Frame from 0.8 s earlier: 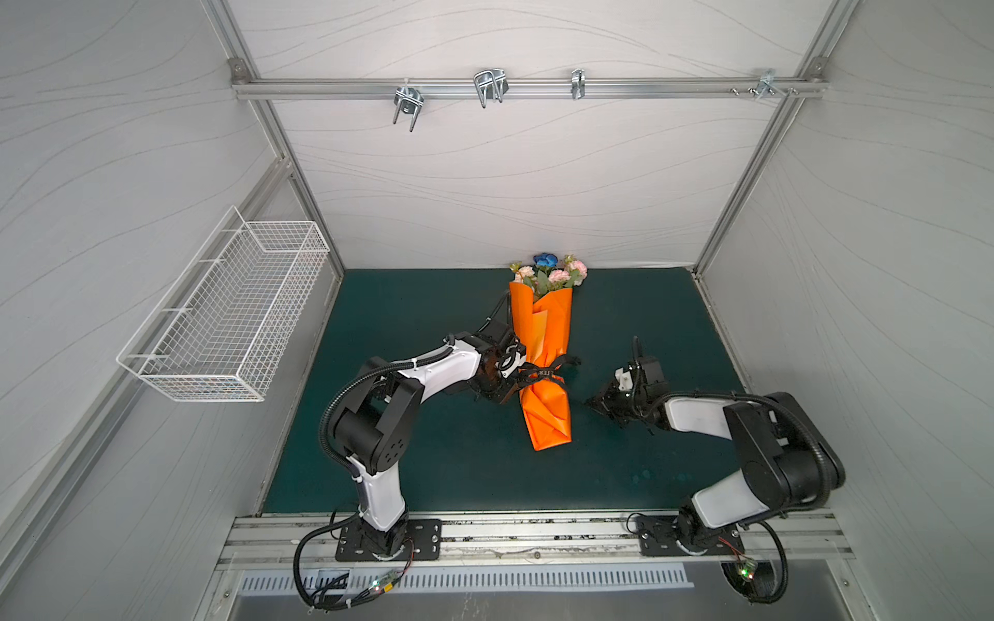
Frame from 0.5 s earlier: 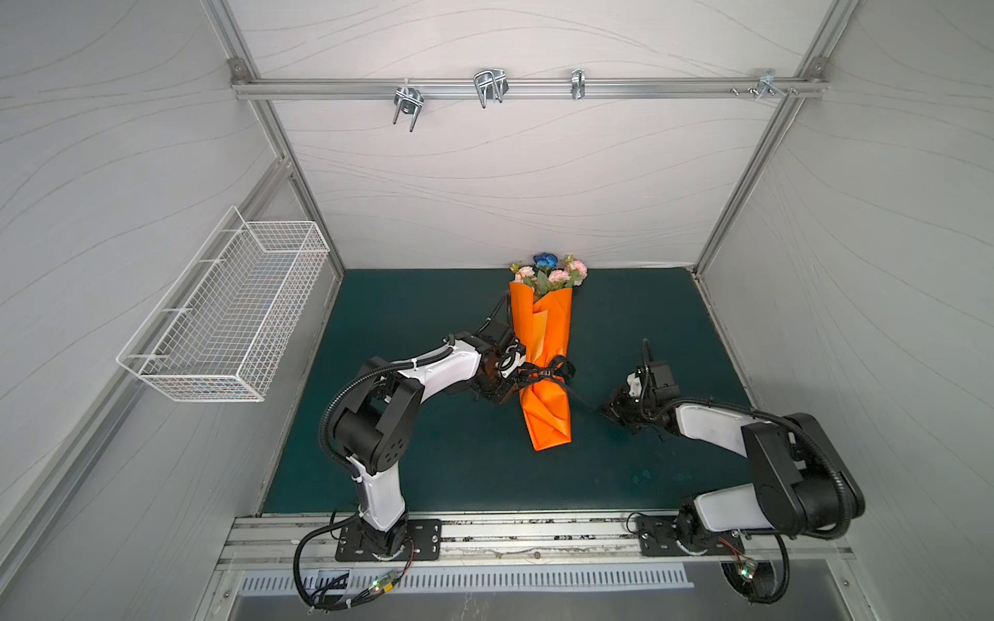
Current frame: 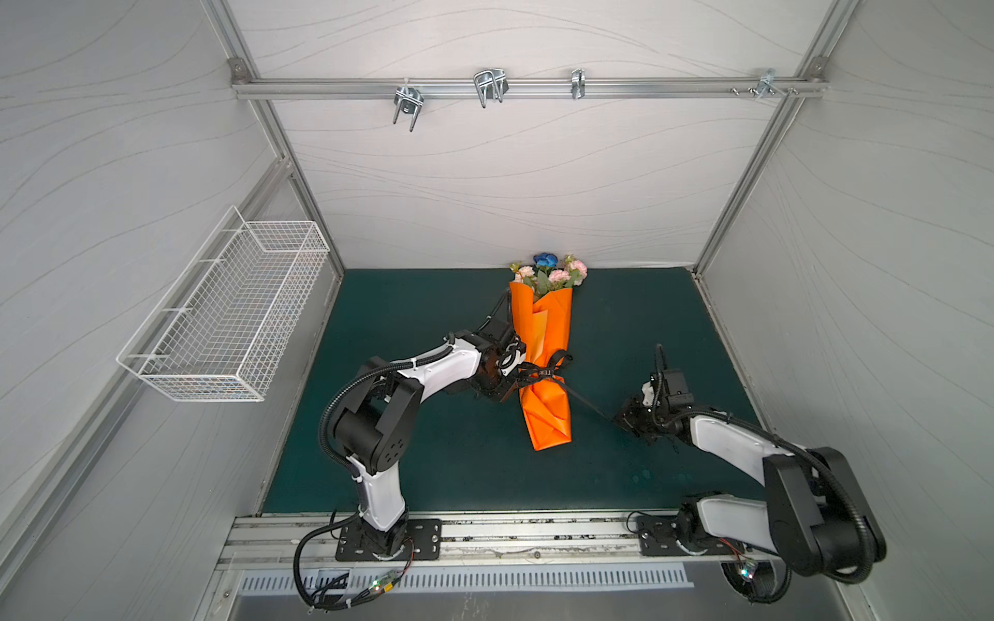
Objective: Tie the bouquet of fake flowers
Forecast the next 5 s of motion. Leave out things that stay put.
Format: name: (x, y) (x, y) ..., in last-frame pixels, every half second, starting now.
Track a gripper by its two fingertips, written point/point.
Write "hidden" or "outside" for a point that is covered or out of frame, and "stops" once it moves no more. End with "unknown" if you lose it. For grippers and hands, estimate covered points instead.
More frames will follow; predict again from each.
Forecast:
robot's left gripper: (503, 396)/(503, 396) (503, 396)/(503, 396) (504, 397)/(504, 397) (506, 397)/(506, 398) (506, 398)/(506, 398) (492, 400)/(492, 400) (489, 401)/(489, 401) (488, 402)/(489, 402) (488, 402)/(489, 402) (478, 367)/(507, 385) (425, 348)/(467, 358)
robot's right gripper: (614, 420)/(615, 420) (619, 408)/(628, 416) (561, 363)/(569, 365) (549, 356)/(558, 357) (547, 358)/(552, 358) (563, 354)/(564, 354) (575, 361)/(576, 361) (572, 346)/(573, 346) (568, 345)/(569, 345) (563, 336)/(589, 334) (635, 345)/(676, 352)

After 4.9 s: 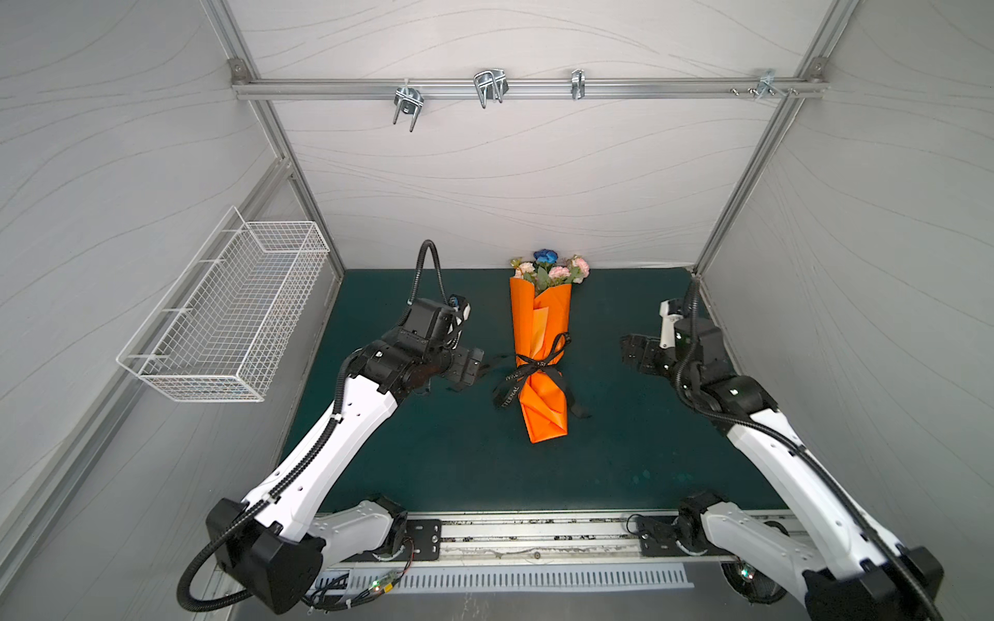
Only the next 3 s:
robot's left gripper: (438, 344)/(478, 358) (376, 369)/(417, 363) (373, 370)/(412, 364) (388, 367)/(425, 364) (391, 351)/(426, 348) stops
robot's right gripper: (620, 339)/(659, 344) (654, 366)/(698, 375) (658, 362)/(700, 371) (660, 361)/(702, 370) (653, 364)/(693, 372) (633, 360)/(669, 362) (632, 345)/(669, 348)

